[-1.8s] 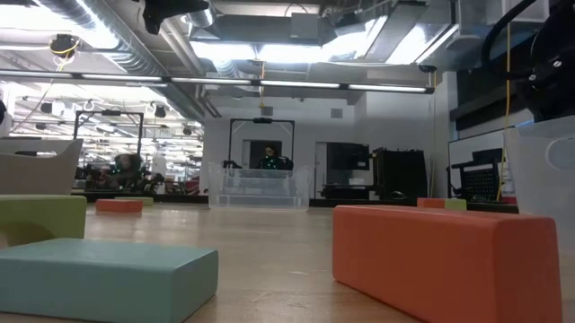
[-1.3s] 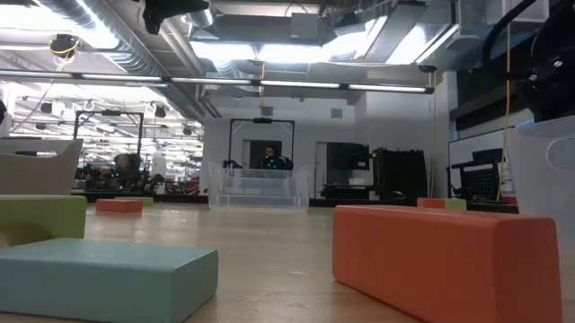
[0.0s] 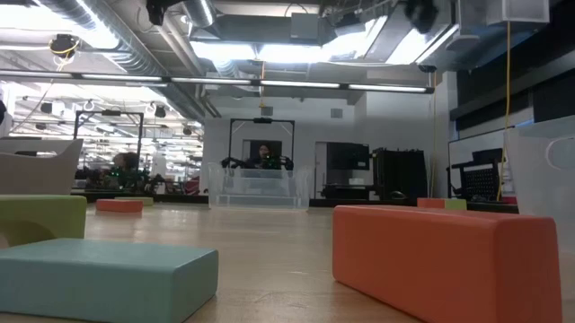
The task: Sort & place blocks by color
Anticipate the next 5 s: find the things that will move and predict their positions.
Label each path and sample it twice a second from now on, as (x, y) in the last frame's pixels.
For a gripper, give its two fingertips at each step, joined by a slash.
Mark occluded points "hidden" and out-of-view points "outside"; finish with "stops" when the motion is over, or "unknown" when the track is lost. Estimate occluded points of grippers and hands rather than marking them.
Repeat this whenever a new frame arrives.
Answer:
light blue rectangular block: (99, 279) (99, 279) (99, 279) (99, 279) (99, 279) (99, 279) (99, 279) (99, 278) (102, 277) (126, 272) (173, 181)
robot's left gripper: outside outside outside outside (260, 3)/outside (233, 111)/(195, 78) (210, 176)/(130, 147) (201, 244)/(108, 259) (203, 273)/(132, 315) (190, 275)/(153, 302) (190, 202)/(172, 209)

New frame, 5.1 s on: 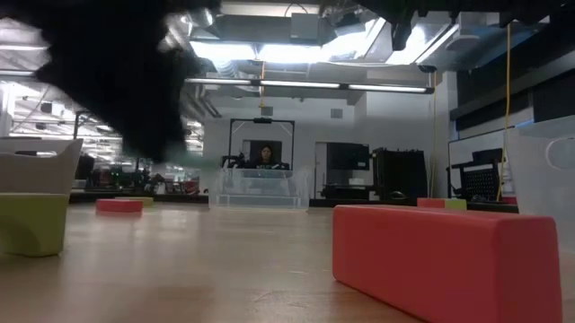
light blue rectangular block: (182, 159) (228, 69) (261, 75) (284, 80) (293, 84) (302, 86) (305, 82) (305, 83) (321, 86) (407, 69) (411, 2)
robot's left gripper: (202, 156)/(189, 159) (231, 68)/(230, 70) (255, 73)/(254, 73) (296, 90)/(297, 91) (295, 93)/(297, 94) (304, 86)/(306, 85) (306, 84)/(308, 84) (306, 84)/(308, 84) (285, 65)/(289, 60) outside outside
robot's right gripper: outside outside/(350, 5) (332, 31)/(334, 51) (312, 63)/(316, 82) (314, 75)/(319, 94) (314, 78)/(319, 97) (314, 75)/(319, 94) (315, 79)/(317, 88) (333, 77)/(335, 85) (421, 60)/(423, 68) outside/(418, 1)

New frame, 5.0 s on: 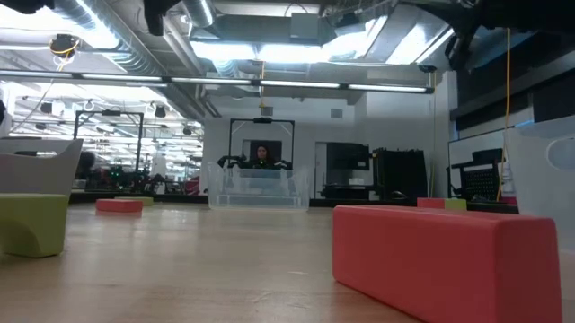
robot's right gripper: outside/(418, 1) outside outside outside outside outside outside outside/(412, 15) outside/(355, 30) outside/(355, 10) outside/(354, 11)

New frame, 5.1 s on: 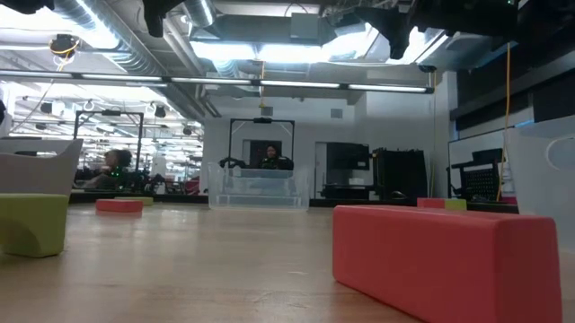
flat green block: (134, 201) (134, 201) (134, 201) (134, 201) (134, 201) (138, 192) (167, 137) (222, 45) (272, 4) stops
robot's left gripper: outside (194, 52)/(205, 40) (124, 154)/(138, 155) (126, 187)/(140, 189) (124, 203)/(138, 205) (130, 203)/(137, 204) (167, 140)/(173, 137) (233, 41)/(236, 30) outside stops
robot's right gripper: outside/(354, 11) outside/(354, 11) outside/(354, 11) outside/(354, 12) outside/(354, 12) outside/(354, 12) outside/(354, 13) outside/(355, 5) outside outside outside

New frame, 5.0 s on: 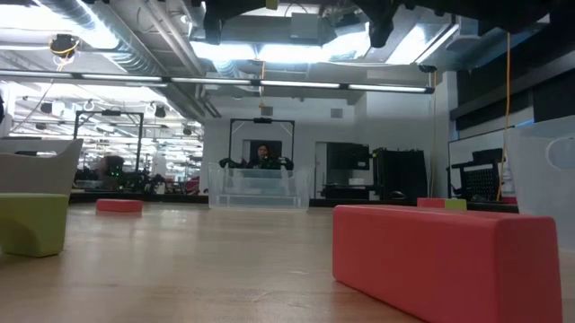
flat green block: (272, 2) (174, 50) (54, 111) hidden hidden hidden hidden hidden hidden hidden hidden
robot's left gripper: outside (165, 25)/(159, 5) outside outside outside outside outside outside outside (253, 11)/outside (253, 13)/outside

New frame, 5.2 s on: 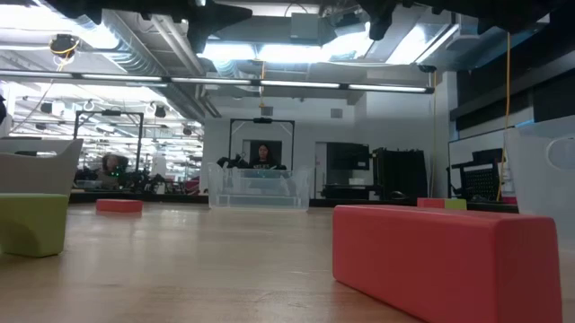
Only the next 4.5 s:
green rectangular block: (456, 206) (456, 206) (456, 206) (456, 206) (456, 206) (456, 206) (456, 206) (456, 201) (445, 177) (405, 94)
robot's right gripper: outside (326, 20)/(335, 49) (425, 154)/(449, 155) (437, 180)/(465, 182) (434, 188)/(462, 190) (438, 205)/(468, 205) (444, 207)/(464, 207) (452, 208)/(468, 206) (445, 177)/(457, 178) (400, 93)/(403, 108)

